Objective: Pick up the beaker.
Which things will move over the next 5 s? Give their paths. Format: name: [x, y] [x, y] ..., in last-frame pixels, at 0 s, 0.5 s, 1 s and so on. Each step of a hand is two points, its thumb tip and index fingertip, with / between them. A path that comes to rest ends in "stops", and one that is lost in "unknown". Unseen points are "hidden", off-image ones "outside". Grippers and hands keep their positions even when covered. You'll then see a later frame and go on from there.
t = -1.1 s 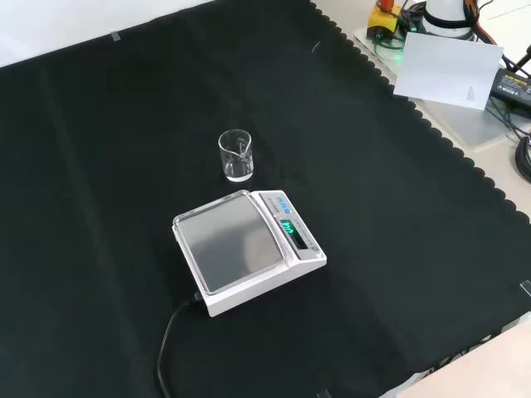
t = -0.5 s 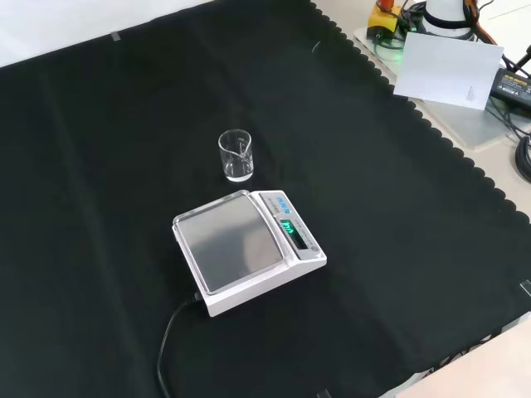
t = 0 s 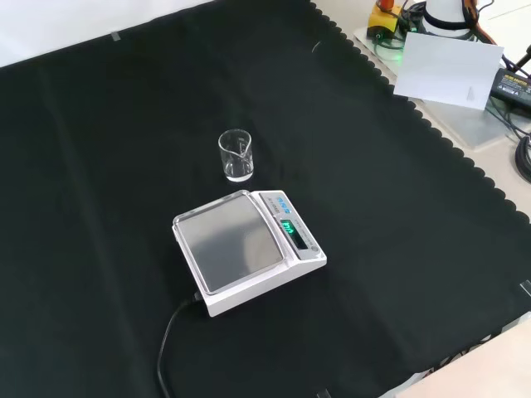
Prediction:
white five-fingered robot hand: outside [313, 28]/[239, 3] [314, 64]/[238, 46] [309, 92]/[234, 79] [304, 120]/[230, 113] [290, 142]/[215, 137] [280, 155]/[207, 153] [274, 159]/[206, 158] [267, 160]/[207, 161] [259, 161]/[207, 164] [255, 161]/[209, 166]

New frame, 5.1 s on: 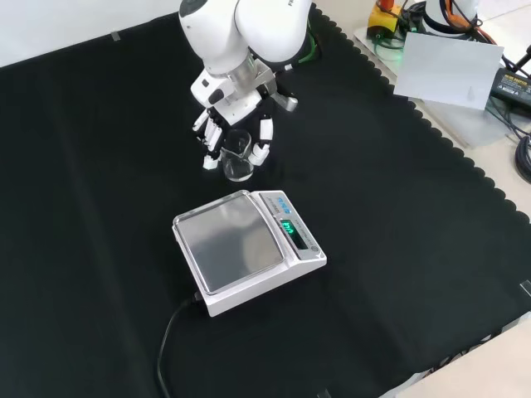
clear glass beaker: [236, 156] [236, 156] [237, 155] [238, 154] [238, 153] [237, 154] [236, 154] [238, 151] [238, 149] [238, 143] [237, 135]
white five-fingered robot hand: [255, 161]/[210, 166] [252, 159]/[212, 163] [252, 160]/[217, 162] [252, 161]/[219, 163] [251, 160]/[218, 163] [252, 164]/[211, 169] [254, 165]/[203, 172] [257, 161]/[215, 166] [257, 158]/[219, 162] [256, 152]/[218, 155] [256, 144]/[216, 145]

